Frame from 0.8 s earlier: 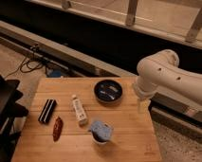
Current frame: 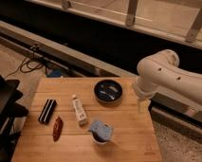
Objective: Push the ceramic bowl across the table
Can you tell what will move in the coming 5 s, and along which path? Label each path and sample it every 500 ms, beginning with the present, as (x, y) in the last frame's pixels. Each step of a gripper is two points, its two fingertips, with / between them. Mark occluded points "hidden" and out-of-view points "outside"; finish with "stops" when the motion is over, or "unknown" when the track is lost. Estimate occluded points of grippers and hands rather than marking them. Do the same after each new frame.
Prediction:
robot's right gripper: (140, 112)/(131, 90) (140, 112)/(131, 90) (140, 112)/(131, 90) (138, 108)/(132, 91) (136, 101)/(132, 90) (135, 96)/(133, 91) (133, 94)/(131, 90) (132, 93)/(130, 88) (132, 93)/(131, 88) (132, 99)/(131, 95) (130, 100)/(129, 96)

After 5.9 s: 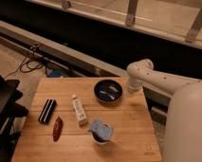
dark ceramic bowl: (108, 92) (106, 91) (104, 91) (102, 91) (100, 91) (98, 90) (96, 90) (94, 90) stops
robot's right gripper: (128, 99)/(127, 95) (131, 98)/(130, 94) (134, 98)/(134, 94) (124, 94)/(124, 90) (121, 92)/(120, 89) (117, 91)/(117, 87) (113, 90)/(113, 86) (110, 89)/(110, 85) (107, 88)/(107, 84) (105, 87)/(104, 83) (111, 84)/(111, 81)

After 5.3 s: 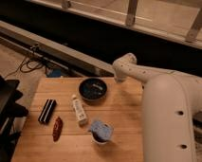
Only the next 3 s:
dark ceramic bowl: (93, 90) (93, 90) (90, 90) (87, 90) (85, 90) (82, 89) (81, 89)
robot's right gripper: (117, 85)/(117, 82) (115, 89)/(115, 86) (105, 92)/(105, 89) (102, 91)/(102, 88) (100, 91)/(99, 87) (98, 90)/(98, 86) (97, 89)/(97, 86)

